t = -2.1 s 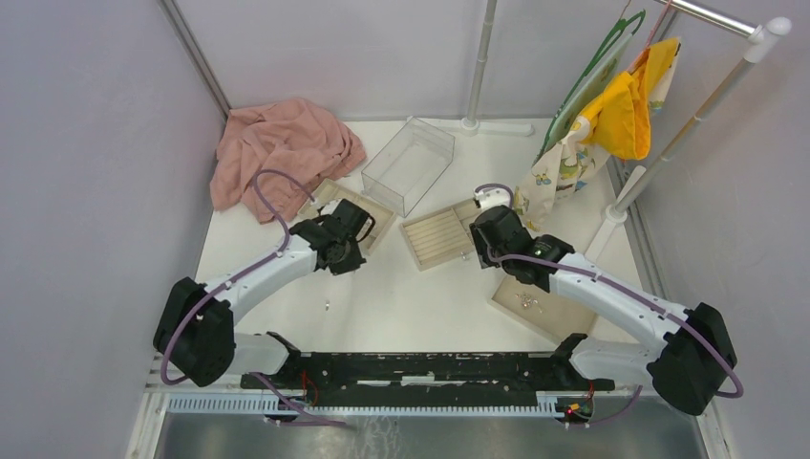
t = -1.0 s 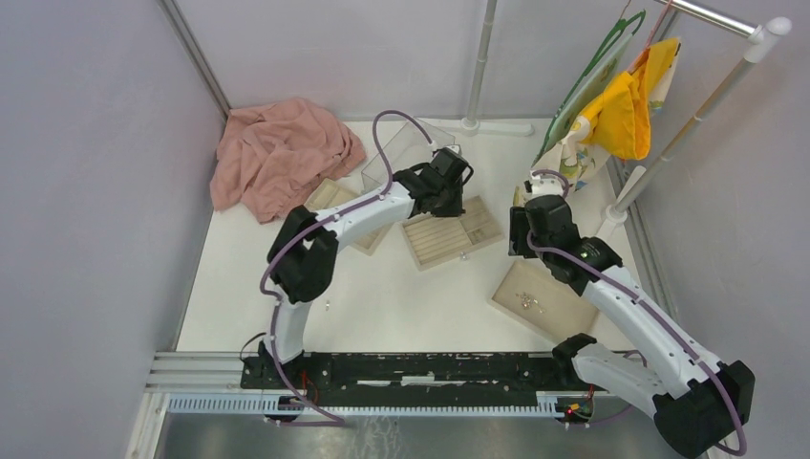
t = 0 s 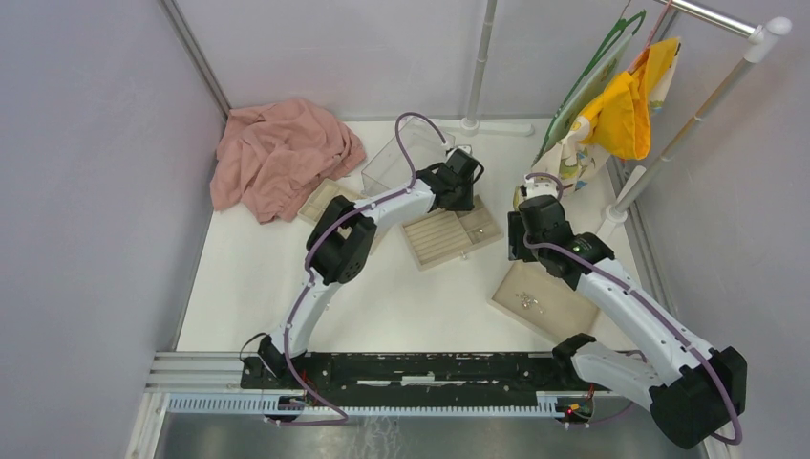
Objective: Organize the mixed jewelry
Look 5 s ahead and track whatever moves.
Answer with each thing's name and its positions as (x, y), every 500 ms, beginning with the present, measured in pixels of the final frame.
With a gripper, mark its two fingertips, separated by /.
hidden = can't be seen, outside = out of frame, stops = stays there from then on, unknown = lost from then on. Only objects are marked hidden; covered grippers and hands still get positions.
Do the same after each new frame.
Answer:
robot's left gripper: (463, 207)/(471, 207) (450, 203)/(461, 203) (346, 271)/(360, 268) (309, 309)/(324, 302) (322, 308)/(329, 303) (333, 300)/(333, 300) (353, 267)/(353, 267) (413, 228)/(413, 228) (456, 220)/(456, 220) (468, 213)/(468, 213) (467, 209)/(467, 209)
robot's right gripper: (513, 246)/(533, 245) (509, 246)/(529, 244) (501, 247)/(520, 245) (497, 248)/(516, 246) (497, 248)/(516, 246) (497, 248)/(516, 246) (498, 249)/(516, 247) (507, 247)/(526, 246) (512, 251)/(532, 250) stops

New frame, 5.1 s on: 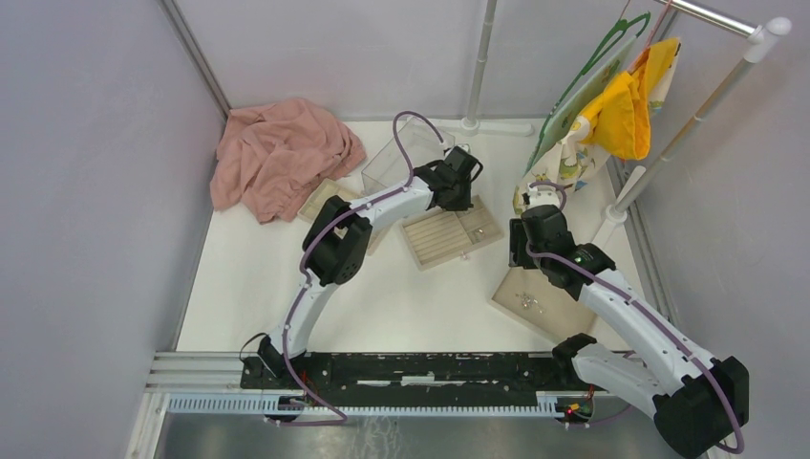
small earring: hidden hidden hidden (464, 209) (464, 209) (464, 209) (464, 209) (464, 209) (465, 210) (472, 213) (481, 217)
clear acrylic box: (408, 166) (408, 166) (408, 166) (408, 166) (408, 166) (408, 166) (408, 166) (408, 166) (409, 167) (424, 173) (434, 177)
beige ring-slot tray: (449, 232) (449, 232) (449, 232) (449, 232) (449, 232) (449, 232) (449, 232) (449, 232) (451, 233) (460, 238) (471, 243)
robot's left gripper: (466, 207)/(466, 207) (460, 204)/(471, 204) (444, 196)/(461, 196) (394, 213)/(413, 212) (360, 236)/(379, 236) (306, 241)/(327, 233) (301, 248)/(327, 237) (323, 219)/(352, 211) (347, 155)/(375, 145) (361, 182)/(384, 171) (388, 190)/(416, 185)

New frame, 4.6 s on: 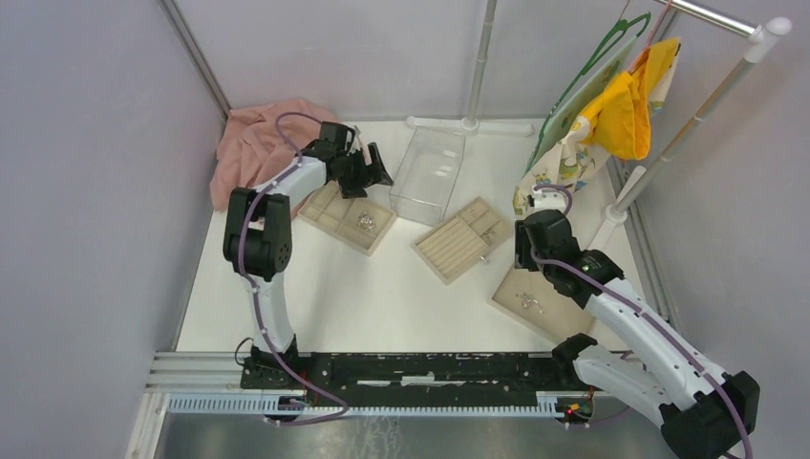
small earring: (473, 214) (484, 219) (489, 221) (489, 221) (489, 221) (489, 221) hidden (489, 221) (489, 221) hidden hidden
clear acrylic box: (428, 175) (436, 178) (440, 180) (433, 177) (427, 175) (428, 174) (426, 172) (413, 169) (399, 166) stops
beige ring-slot tray: (463, 240) (474, 245) stops
robot's left gripper: (369, 194)/(393, 184) (394, 176)/(423, 173) (388, 178)/(418, 176) (355, 185)/(385, 179) (358, 182)/(390, 177) (397, 176)/(431, 182) (425, 188)/(448, 201) (403, 182)/(416, 189) (391, 170)/(416, 179) (394, 156)/(425, 162) (379, 170)/(409, 175)
robot's right gripper: (519, 251)/(539, 250) (514, 251)/(534, 250) (483, 230)/(504, 228) (431, 188)/(450, 185) (427, 164)/(448, 159) (489, 229)/(512, 225) (506, 251)/(530, 248) (503, 253)/(527, 250) (492, 262)/(511, 262) (486, 267)/(501, 270) (484, 269)/(495, 274)

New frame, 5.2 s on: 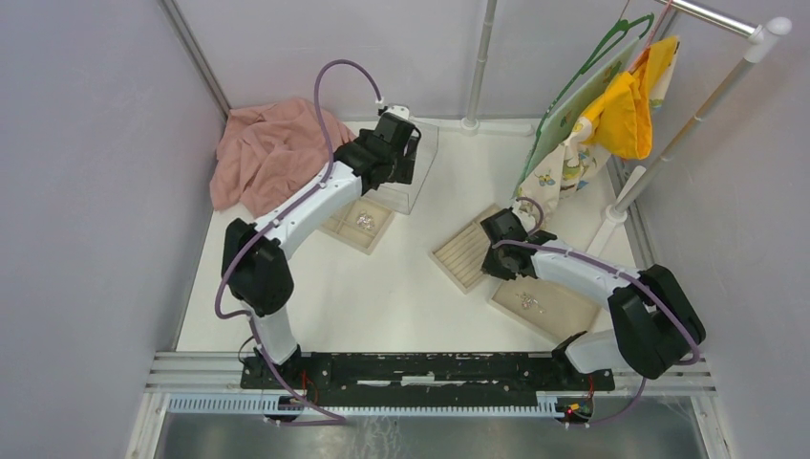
small earring: hidden (447, 226) (447, 226) (447, 228) (452, 227) (461, 223) (460, 212) (458, 204) hidden hidden hidden
clear acrylic box: (400, 166) (400, 166) (401, 168) (403, 171) (407, 180) (411, 188) stops
beige ring-slot tray: (480, 247) (467, 251) (463, 253) (464, 254) (468, 254) (473, 252) (467, 241) (459, 232) (453, 229) (451, 224) (447, 217)
robot's left gripper: (370, 167)/(401, 171) (354, 139)/(387, 137) (376, 129)/(405, 124) (378, 124)/(400, 113) (411, 140)/(432, 133) (404, 143)/(429, 137) (383, 137)/(411, 130) (371, 148)/(399, 139) (378, 164)/(404, 156) (385, 181)/(410, 172) (386, 183)/(411, 174)
robot's right gripper: (486, 270)/(491, 272) (487, 266)/(487, 266) (488, 266)/(488, 266) (488, 266)/(488, 266) (498, 267)/(498, 267) (498, 267)/(498, 267) (491, 249)/(491, 249) (475, 247)/(475, 247) (474, 247)/(474, 247) (472, 243)/(472, 243) (465, 237)/(465, 237)

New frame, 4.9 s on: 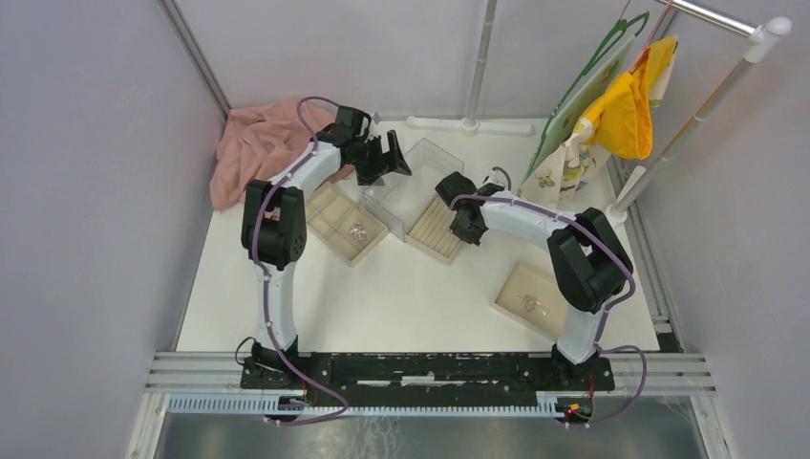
beige ring-slot tray: (448, 218) (439, 211) (434, 205) (434, 205) (432, 205) (426, 201) stops
plain beige necklace tray: (548, 304) (548, 304) (548, 304) (548, 304) (548, 304) (548, 304) (548, 304) (548, 304) (542, 299) (511, 271) (500, 262)
robot's left gripper: (386, 183)/(411, 174) (388, 185)/(413, 176) (398, 188)/(423, 180) (400, 184)/(425, 176) (401, 180)/(426, 172) (403, 183)/(427, 175) (389, 174)/(417, 167) (353, 154)/(386, 149) (338, 193)/(372, 189) (343, 200)/(377, 197) (344, 198)/(379, 196)
robot's right gripper: (466, 237)/(466, 237) (460, 233)/(460, 233) (448, 222)/(454, 225) (467, 222)/(467, 222) (458, 226)/(458, 226) (440, 219)/(440, 219) (453, 231)/(460, 232) (501, 253)/(524, 256) (502, 280)/(511, 283) (480, 251)/(482, 252) (465, 213)/(486, 214)

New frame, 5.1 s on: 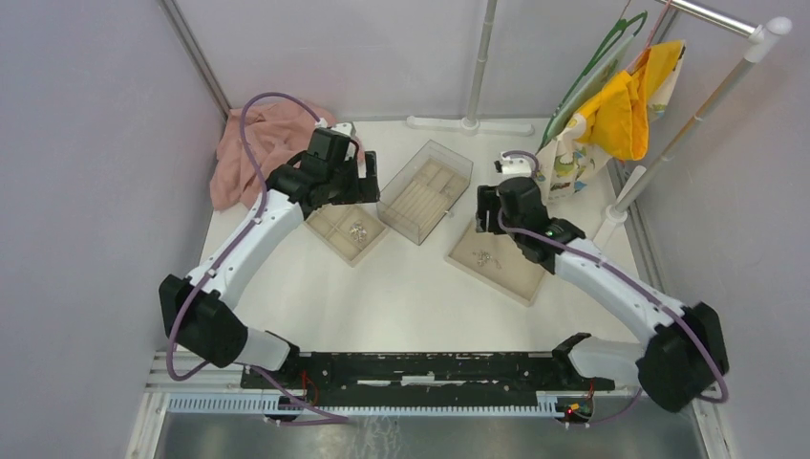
clear acrylic box: (425, 191) (425, 191) (425, 191) (425, 191) (425, 191) (425, 191) (431, 195) (438, 200) (446, 205) stops
beige ring-slot tray: (424, 199) (424, 199) (424, 199) (424, 199) (424, 199) (424, 199) (429, 202) (436, 207) (443, 212) stops
plain beige necklace tray: (499, 261) (499, 261) (499, 261) (496, 266) (500, 257) (498, 253) (495, 241) (495, 233) (493, 225) (488, 221) (486, 218)
robot's left gripper: (342, 196)/(378, 194) (339, 204)/(375, 202) (340, 205)/(376, 204) (342, 207)/(377, 206) (356, 189)/(391, 187) (372, 162)/(404, 159) (409, 191)/(440, 192) (413, 201)/(444, 204) stops
robot's right gripper: (478, 214)/(503, 212) (516, 233)/(546, 225) (514, 249)/(542, 239) (513, 258)/(531, 253) (527, 273)/(527, 273) (523, 275)/(523, 275) (521, 267)/(521, 267) (528, 252)/(528, 252) (522, 245)/(522, 245) (517, 240)/(517, 240) (512, 236)/(512, 236)

